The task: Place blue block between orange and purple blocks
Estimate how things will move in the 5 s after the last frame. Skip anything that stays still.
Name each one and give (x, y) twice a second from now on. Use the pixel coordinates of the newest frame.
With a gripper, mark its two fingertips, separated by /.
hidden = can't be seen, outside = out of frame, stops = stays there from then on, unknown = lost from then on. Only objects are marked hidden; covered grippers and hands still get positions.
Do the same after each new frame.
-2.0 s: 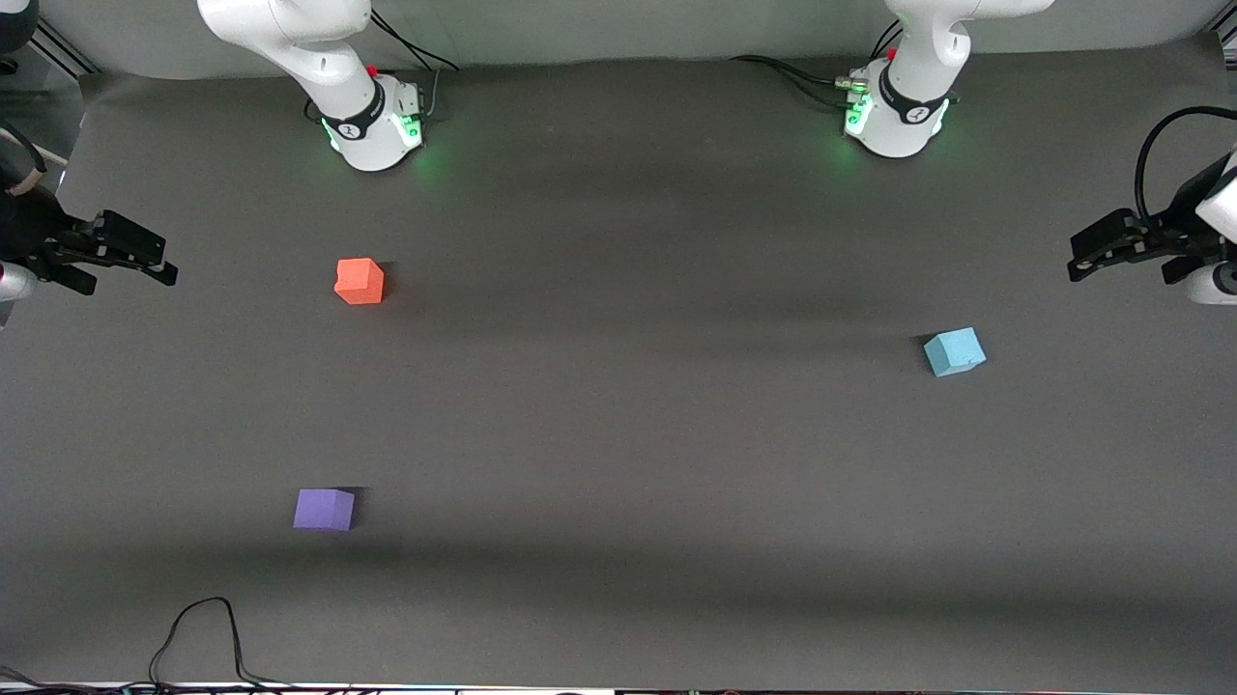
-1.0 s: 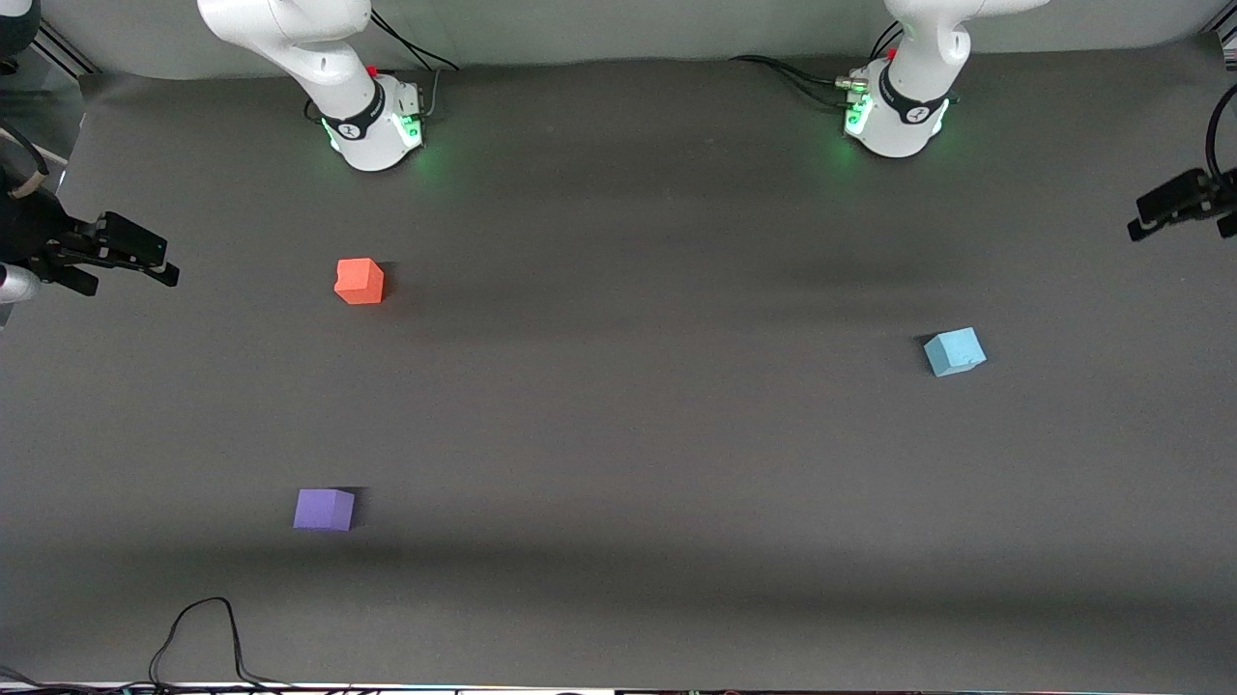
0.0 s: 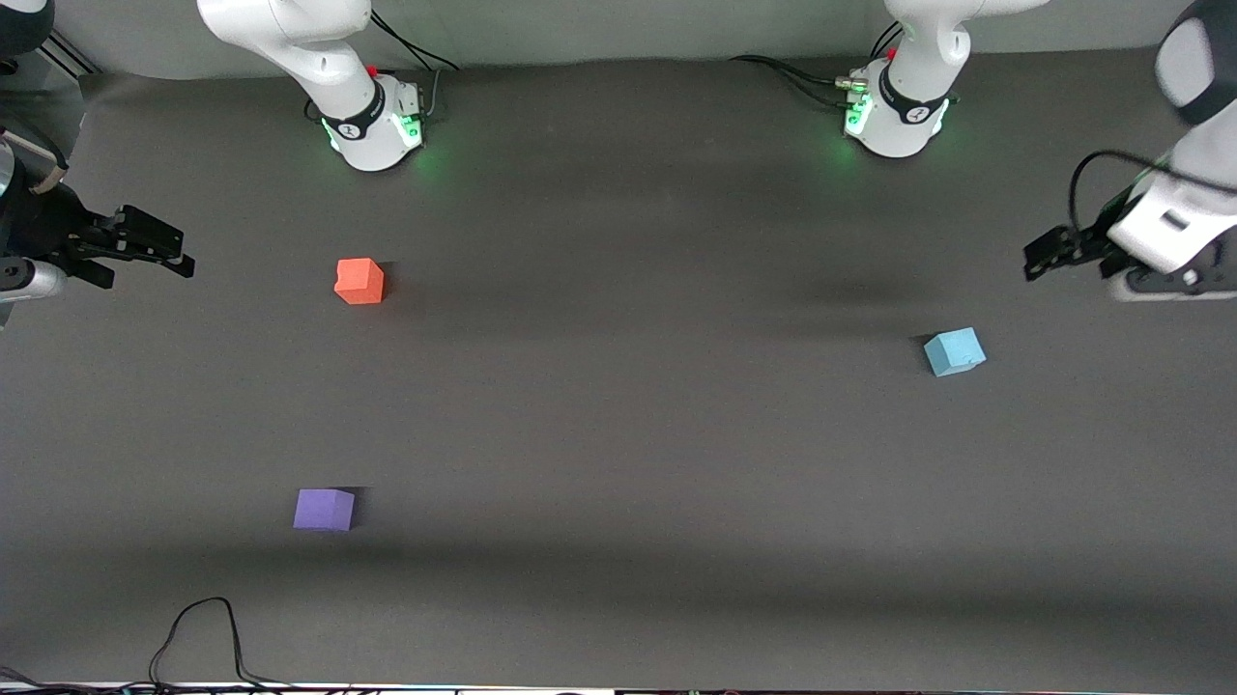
light blue block: (955, 351) (955, 351) (955, 351) (954, 351) (953, 351) (958, 355) (981, 358) (885, 353) (668, 350) (593, 362) (590, 374)
robot's left gripper: (1029, 276)/(1099, 273) (965, 334)/(1021, 331) (952, 361)/(1003, 358) (933, 362)/(983, 357) (933, 356)/(979, 352) (938, 351)/(970, 347) (990, 359)/(1026, 355) (872, 355)/(914, 350) (622, 349)/(660, 344) (563, 354)/(595, 352) (570, 369)/(604, 367)
robot's right gripper: (116, 281)/(189, 271) (122, 284)/(195, 275) (122, 285)/(195, 275) (123, 286)/(196, 276) (128, 287)/(200, 277) (146, 294)/(217, 283) (141, 313)/(212, 304) (110, 347)/(184, 340) (134, 364)/(206, 356) (140, 369)/(211, 362) (154, 378)/(223, 371)

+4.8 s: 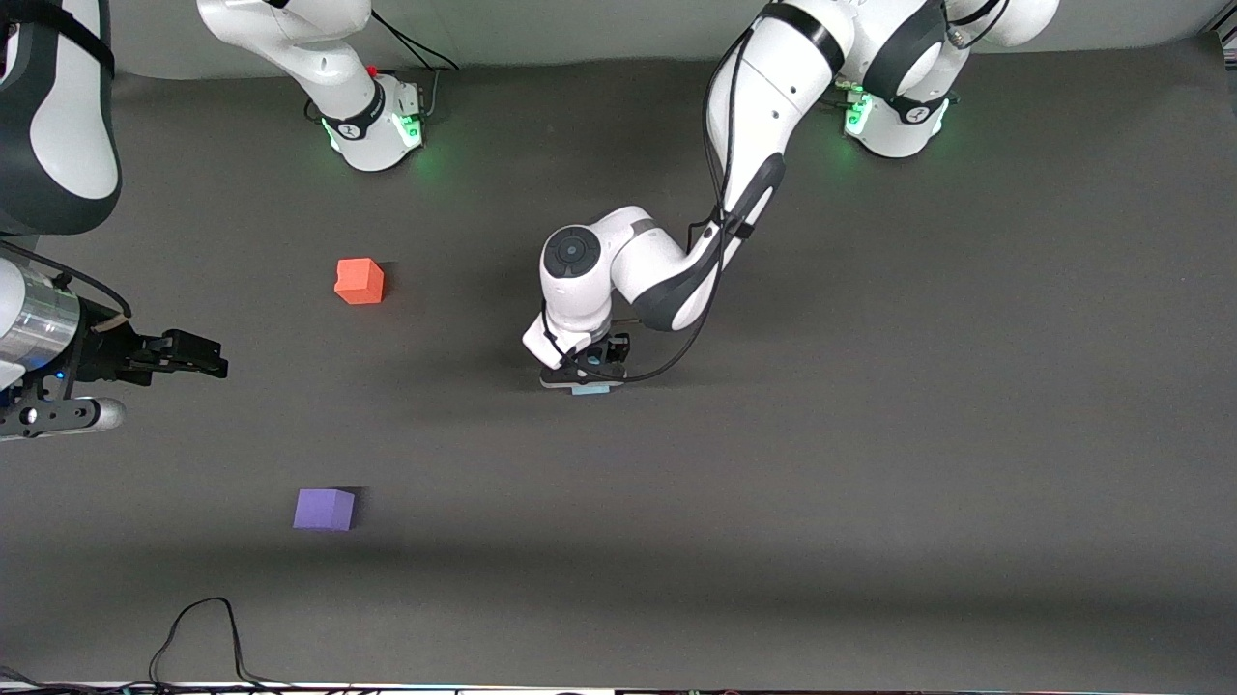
robot's left gripper: (572, 368)/(603, 367) (559, 368)/(610, 365) (610, 373)/(673, 365) (870, 346)/(942, 337) (1035, 306)/(1113, 303) (1071, 299)/(1154, 295) (1082, 279)/(1168, 278) (1081, 269)/(1167, 269) (1077, 265)/(1164, 265) stops
robot's right gripper: (152, 377)/(222, 370) (163, 378)/(232, 370) (187, 373)/(254, 363) (304, 334)/(373, 331) (478, 265)/(548, 266) (543, 282)/(609, 279) (561, 324)/(618, 312) (558, 362)/(609, 349) (563, 375)/(611, 362) (576, 378)/(609, 371) (568, 391)/(600, 386)

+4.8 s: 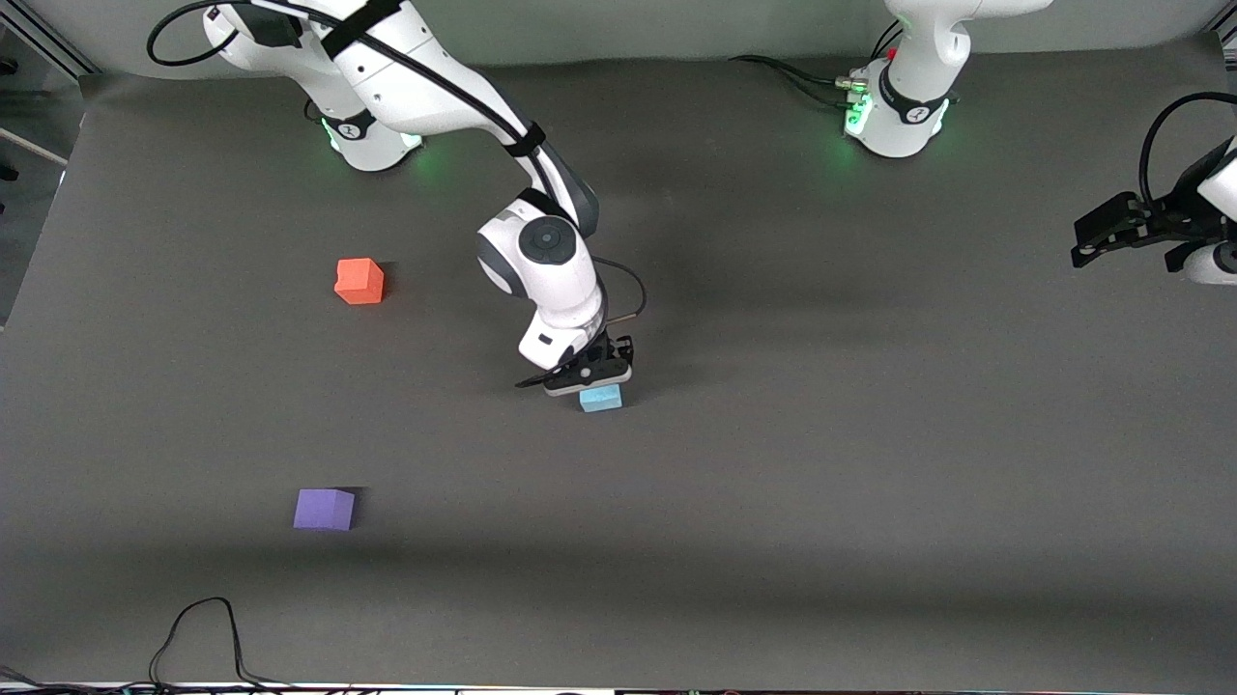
light blue block: (599, 388) (574, 353) (488, 331) (249, 324) (202, 340) (247, 379) (295, 407) (322, 406) (334, 402) (340, 396) (344, 394)
robot's right gripper: (580, 388)/(611, 382) (553, 354)/(592, 349) (469, 327)/(512, 319) (212, 322)/(253, 312) (177, 329)/(215, 322) (231, 377)/(267, 372) (285, 405)/(315, 400) (314, 403)/(342, 399) (319, 398)/(348, 394) (326, 391)/(353, 388) (326, 383)/(370, 380)

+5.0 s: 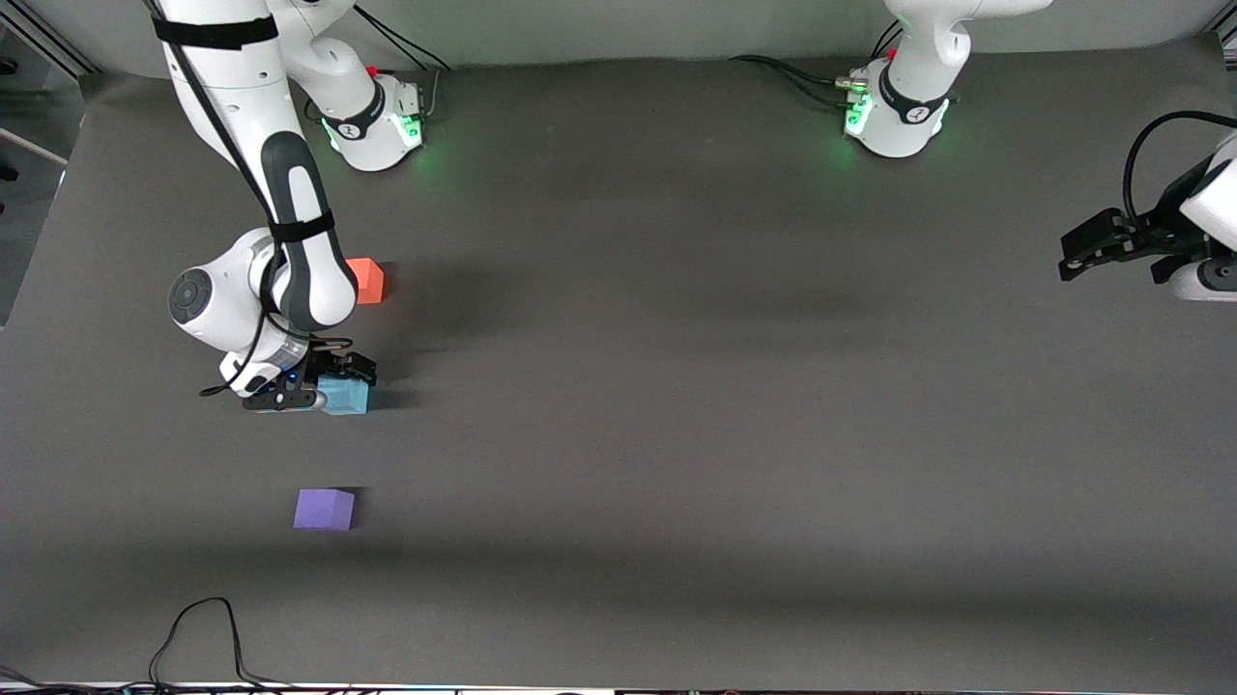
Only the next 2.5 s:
robot's right gripper: (326, 383)/(370, 380) (303, 393)/(351, 386) (209, 388)/(269, 373) (128, 354)/(203, 332) (110, 345)/(184, 324) (151, 314)/(221, 293)

